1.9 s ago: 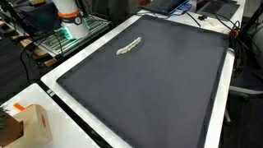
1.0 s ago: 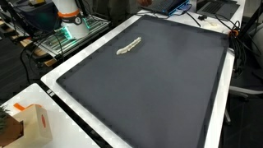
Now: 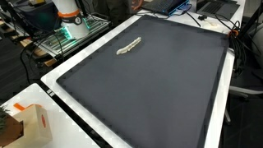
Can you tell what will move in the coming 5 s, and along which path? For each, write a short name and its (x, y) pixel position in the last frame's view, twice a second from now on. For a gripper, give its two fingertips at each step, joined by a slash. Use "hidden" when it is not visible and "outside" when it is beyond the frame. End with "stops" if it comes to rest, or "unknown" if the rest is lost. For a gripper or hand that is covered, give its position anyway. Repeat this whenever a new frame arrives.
white dough scraper: hidden hidden hidden hidden hidden (138, 3) (142, 14) (138, 33) (138, 38) (139, 34) (141, 30)
gripper: outside outside outside outside outside (140, 4)/(140, 3) (140, 19)/(140, 19) (138, 35)/(138, 34) (137, 39)/(138, 38) (140, 37)/(140, 37) (142, 33)/(142, 33)

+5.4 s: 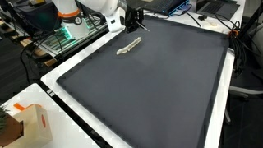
white dough scraper: (142, 26) (140, 20) (138, 13) (136, 8) (134, 8) (133, 7) (133, 7) (132, 14) (129, 23) (123, 28) (120, 30)
gripper: (143, 27)/(143, 27) (141, 20)/(142, 19) (138, 15)/(139, 14) (134, 12)/(135, 11) (131, 12)/(132, 12) (130, 12)/(130, 11) (130, 11)/(130, 11) (131, 18)/(131, 17) (127, 27)/(128, 27) (121, 30)/(121, 30) (117, 32)/(118, 32)

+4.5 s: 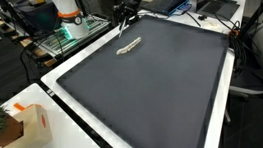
white dough scraper: (122, 28) (119, 30) (117, 33) (116, 36) (117, 36) (118, 35) (120, 32) (123, 27) (126, 22) (129, 18) (131, 13)
gripper: (120, 30)/(121, 30) (117, 32)/(118, 32) (114, 36)/(115, 37) (113, 38)/(113, 39) (114, 39)/(115, 40) (116, 38)/(116, 39) (118, 36)/(119, 37) (122, 33)/(123, 33) (126, 28)/(127, 28) (131, 23)/(132, 23) (133, 20)/(133, 20)

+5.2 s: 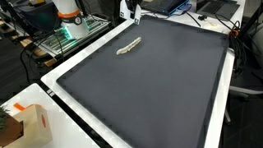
white dough scraper: (130, 12) (129, 8) (131, 13) (133, 19) (135, 25) (136, 29) (137, 31) (136, 34) (135, 35) (131, 35) (136, 36)
gripper: (132, 18)/(133, 18) (131, 15)/(132, 15) (133, 16)/(133, 15) (137, 25)/(137, 24) (138, 30)/(139, 29) (139, 34)/(139, 33) (140, 36)/(140, 35) (139, 39)/(139, 39) (138, 40)/(138, 40) (133, 39)/(133, 39) (136, 40)/(136, 40)

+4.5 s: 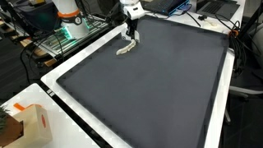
white dough scraper: (131, 35) (136, 36) (141, 37) (146, 39) (144, 39) (137, 37) (133, 35) (133, 35) (137, 34) (141, 32) (142, 23)
gripper: (133, 39)/(133, 39) (137, 40)/(137, 40) (144, 41)/(144, 41) (149, 43)/(149, 43) (148, 43)/(148, 43) (139, 41)/(140, 41) (135, 39)/(135, 39) (136, 39)/(136, 39) (140, 38)/(140, 38) (144, 36)/(144, 35) (145, 28)/(145, 28)

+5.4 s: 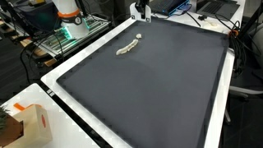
white dough scraper: (141, 13) (138, 4) (136, 1) (135, 0) (136, 1) (139, 5) (140, 9) (139, 16) (139, 22) (139, 26) (139, 27)
gripper: (143, 19)/(144, 18) (140, 11)/(141, 10) (139, 7)/(139, 6) (138, 4)/(138, 4) (138, 4)/(138, 4) (142, 8)/(142, 8) (144, 15)/(144, 15) (143, 20)/(143, 20) (141, 26)/(141, 26) (139, 30)/(139, 29) (139, 31)/(139, 30)

